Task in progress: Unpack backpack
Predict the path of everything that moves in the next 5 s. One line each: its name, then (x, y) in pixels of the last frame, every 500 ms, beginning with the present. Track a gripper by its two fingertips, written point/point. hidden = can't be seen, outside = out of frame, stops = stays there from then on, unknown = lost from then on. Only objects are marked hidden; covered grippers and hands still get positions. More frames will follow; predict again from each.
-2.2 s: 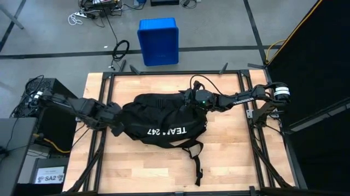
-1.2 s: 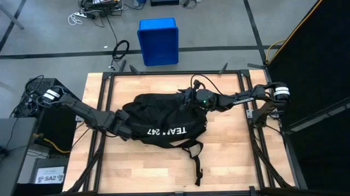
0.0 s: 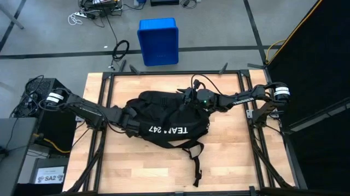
black duffel bag: (167, 118) (175, 119) (185, 120) (187, 118) stops
robot's left gripper: (126, 122)/(126, 122) (144, 119)/(144, 119) (154, 116)/(154, 116) (157, 110)/(157, 110) (158, 108)/(158, 108) (160, 111)/(160, 111) (159, 112)/(159, 112) (152, 109)/(152, 109) (153, 114)/(153, 115) (150, 104)/(152, 112) (155, 104)/(157, 113)
robot's right gripper: (176, 91)/(177, 90) (170, 102)/(170, 101) (169, 114)/(168, 111) (158, 117)/(159, 111) (154, 115)/(154, 109) (154, 114)/(155, 109) (156, 110)/(156, 110) (156, 110)/(156, 110) (156, 110)/(156, 110) (156, 110)/(156, 110) (155, 113)/(155, 113)

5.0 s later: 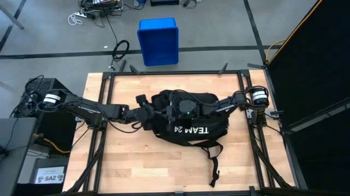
black duffel bag: (189, 118) (190, 118) (190, 118) (185, 118) (180, 118) (178, 119) (178, 121) stops
robot's left gripper: (156, 104)/(158, 113) (157, 107)/(158, 111) (155, 109)/(155, 110) (141, 112)/(141, 113) (138, 116)/(138, 117) (136, 126)/(136, 127) (137, 126)/(137, 129) (141, 126)/(142, 129) (147, 123)/(147, 126) (143, 125)/(143, 131) (155, 119)/(156, 129)
robot's right gripper: (155, 113)/(155, 113) (156, 116)/(156, 116) (168, 114)/(168, 114) (195, 117)/(195, 117) (228, 108)/(228, 108) (223, 118)/(224, 117) (203, 126)/(204, 120) (195, 114)/(196, 108) (192, 105)/(193, 99) stops

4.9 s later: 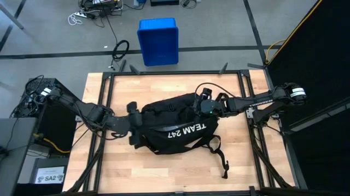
robot's left gripper: (150, 119)/(151, 128) (168, 121)/(169, 129) (176, 118)/(177, 127) (177, 118)/(178, 126) (178, 114)/(181, 122) (178, 112)/(180, 120) (165, 106)/(169, 112) (161, 106)/(165, 112) (159, 106)/(162, 113) (163, 109)/(165, 116) (172, 117)/(172, 125)
robot's right gripper: (190, 105)/(192, 99) (188, 107)/(190, 102) (188, 108)/(189, 104) (187, 108)/(188, 105) (187, 109)/(188, 105) (187, 110)/(188, 107) (187, 110)/(188, 107) (187, 110)/(188, 107) (187, 110)/(188, 107) (186, 109)/(187, 105) (186, 106)/(188, 102)

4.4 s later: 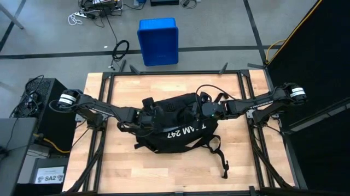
clear plastic box: (175, 127) (175, 127) (175, 127) (175, 127) hidden hidden hidden (178, 125) (177, 122) (176, 119) (176, 119)
robot's left gripper: (162, 108)/(164, 115) (171, 110)/(173, 118) (170, 124)/(170, 132) (174, 125)/(174, 133) (173, 129)/(173, 136) (176, 132)/(175, 140) (174, 128)/(174, 136) (167, 114)/(168, 122) (166, 108)/(167, 115) (164, 104)/(166, 111) (163, 105)/(164, 112)
robot's right gripper: (187, 110)/(187, 106) (186, 106)/(188, 102) (186, 106)/(188, 102) (186, 106)/(187, 102) (186, 106)/(187, 102) (186, 106)/(187, 102) (186, 106)/(187, 102) (186, 106)/(187, 102) (182, 123)/(182, 118) (175, 123)/(175, 117) (179, 117)/(180, 110)

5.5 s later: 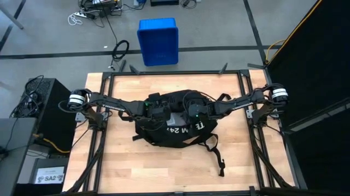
black duffel bag: (176, 119) (176, 118) (176, 117) (179, 117) (180, 118) (181, 120) (183, 125) (185, 129) (187, 133) (188, 133) (185, 129)
clear plastic box: (177, 119) (176, 118) (177, 117) (178, 119) (178, 120) (178, 121) (180, 126) (182, 130) (183, 133) (183, 134) (181, 130)
robot's right gripper: (182, 127)/(182, 119) (179, 122)/(180, 114) (178, 115)/(180, 107) (185, 121)/(187, 112) (183, 118)/(183, 115) (180, 114)/(180, 114) (196, 115)/(196, 113) (201, 134)/(199, 123) (205, 140)/(203, 127) (203, 137)/(201, 127) (197, 130)/(197, 130)

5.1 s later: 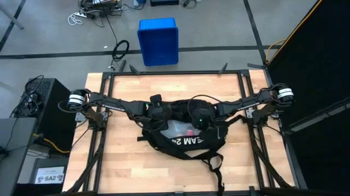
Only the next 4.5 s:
black duffel bag: (185, 128) (183, 126) (183, 126) (183, 129) (184, 134) (190, 134) (191, 133) (187, 129) (185, 126) (184, 125)
clear plastic box: (180, 129) (179, 127) (179, 127) (181, 131) (184, 136) (188, 136) (188, 134) (186, 130) (184, 126) (184, 126)
robot's left gripper: (166, 107)/(168, 114) (170, 104)/(172, 111) (174, 118)/(174, 126) (174, 137)/(173, 144) (176, 141)/(174, 149) (164, 138)/(162, 145) (165, 130)/(163, 136) (168, 124)/(165, 130) (163, 115)/(161, 122) (167, 116)/(164, 123)
robot's right gripper: (195, 127)/(195, 127) (189, 118)/(189, 118) (195, 127)/(195, 127) (198, 129)/(198, 129) (200, 131)/(200, 130) (214, 138)/(213, 131) (215, 137)/(214, 128) (209, 133)/(208, 125) (206, 132)/(205, 123) (206, 132)/(204, 124)

